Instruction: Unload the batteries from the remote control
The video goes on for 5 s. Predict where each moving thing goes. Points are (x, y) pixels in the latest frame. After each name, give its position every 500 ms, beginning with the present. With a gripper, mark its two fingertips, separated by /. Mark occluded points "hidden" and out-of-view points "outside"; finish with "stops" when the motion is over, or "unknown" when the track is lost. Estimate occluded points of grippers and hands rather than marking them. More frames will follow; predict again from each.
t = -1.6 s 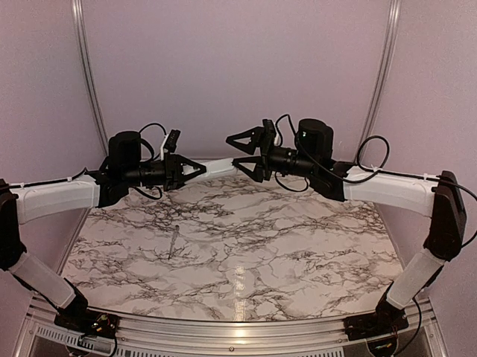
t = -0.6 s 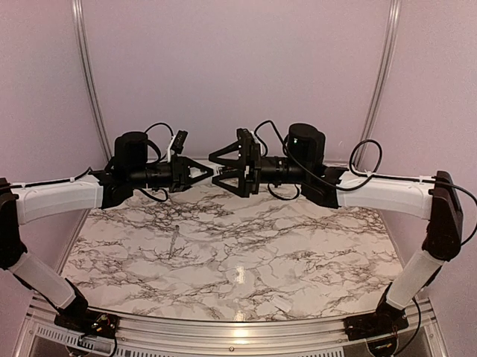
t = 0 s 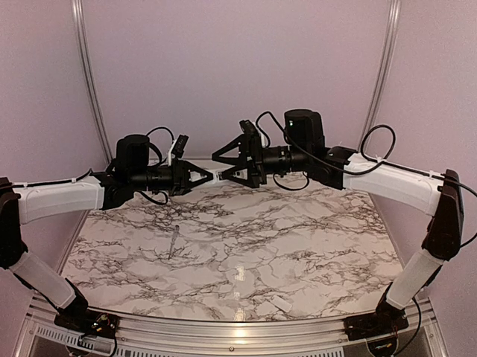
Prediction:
white remote control: (218, 177) (220, 195) (222, 213) (232, 231) (239, 234) (237, 235) stops
robot's left gripper: (210, 179)/(212, 177) (207, 196)/(209, 193) (214, 212)/(215, 209) (230, 228)/(233, 225) (235, 233)/(238, 230) (232, 235)/(237, 230) (225, 239)/(239, 230) (213, 234)/(233, 228) (192, 227)/(217, 226) (163, 193)/(192, 197) (142, 227)/(168, 233)
robot's right gripper: (214, 157)/(224, 175) (227, 164)/(246, 174) (242, 193)/(264, 200) (248, 198)/(272, 205) stops

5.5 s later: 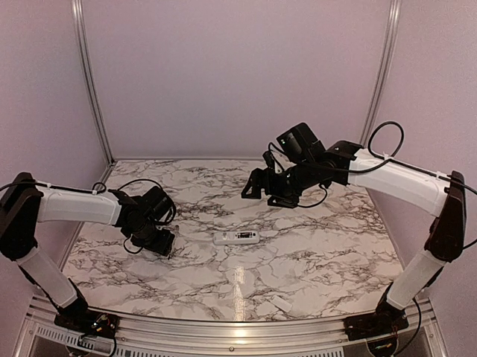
clear-handled screwdriver: (174, 241) (176, 238) (178, 237) (178, 237) (179, 237) (184, 232) (192, 218) (207, 205) (217, 204) (222, 213) (230, 217)
robot's left gripper: (151, 243)/(170, 250) (162, 242)/(177, 248) (165, 239)/(181, 243) (171, 241)/(181, 243) (178, 240)/(179, 240) (183, 235)/(185, 235) (190, 220)/(192, 220) (204, 215)/(205, 216) (212, 210)/(212, 211) (217, 216)/(217, 217) (224, 223)/(224, 224)
robot's right gripper: (243, 195)/(268, 202) (244, 195)/(269, 202) (241, 195)/(266, 202) (239, 192)/(264, 200) (237, 191)/(263, 199) (237, 192)/(263, 198) (238, 194)/(264, 200) (233, 191)/(254, 198) (231, 192)/(248, 202) (233, 197)/(250, 209) (231, 203)/(245, 213)

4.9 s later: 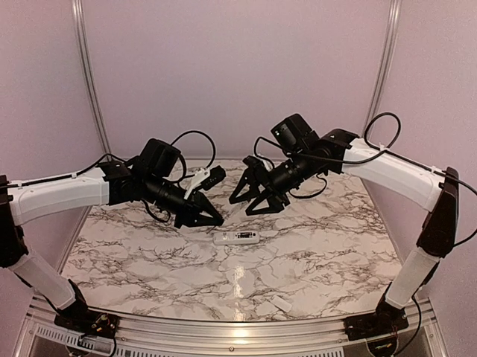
clear-handled screwdriver: (229, 216) (232, 219) (234, 221) (235, 221) (238, 219) (246, 215) (263, 214) (281, 210) (285, 217) (276, 218) (268, 222)
robot's left gripper: (222, 221)/(222, 222) (228, 223)/(228, 225) (230, 224)/(231, 225) (231, 225)/(231, 226) (221, 212)/(229, 235) (198, 199)/(215, 218) (179, 208)/(202, 209) (190, 226)/(215, 219) (197, 240)/(219, 236) (208, 237)/(231, 237) (212, 234)/(233, 234)
robot's right gripper: (231, 201)/(247, 212) (233, 205)/(242, 213) (235, 211)/(242, 216) (239, 216)/(241, 217) (240, 215)/(242, 216) (248, 210)/(250, 211) (264, 211)/(267, 212) (280, 208)/(283, 208) (285, 215)/(288, 215) (275, 216)/(277, 216) (269, 220)/(271, 220)

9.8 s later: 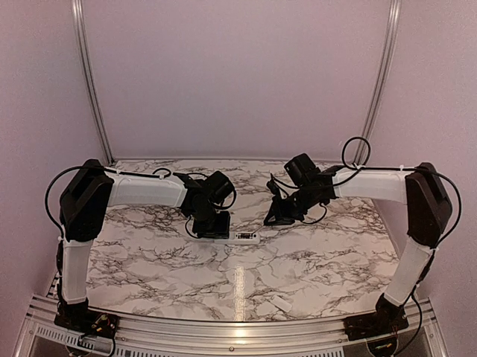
robot's right gripper: (265, 224)/(267, 224) (265, 225)/(267, 225) (268, 227)/(270, 227) (269, 228)/(270, 228) (269, 229)/(271, 229) (269, 232)/(271, 232) (268, 233)/(270, 233) (268, 232)/(270, 232) (269, 230)/(271, 230) stops

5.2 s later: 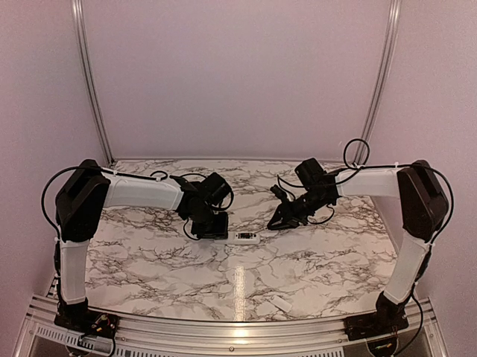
clear-handled screwdriver: (269, 228) (265, 228) (259, 228) (256, 228) (256, 224) (266, 225) (264, 228) (263, 227) stops
robot's right gripper: (268, 228)/(270, 228) (264, 228)/(265, 228) (258, 228)/(260, 229) (256, 230)/(258, 230) (256, 224)/(258, 224) (266, 224)/(268, 224) (264, 228)/(266, 228) (264, 225)/(266, 226) stops

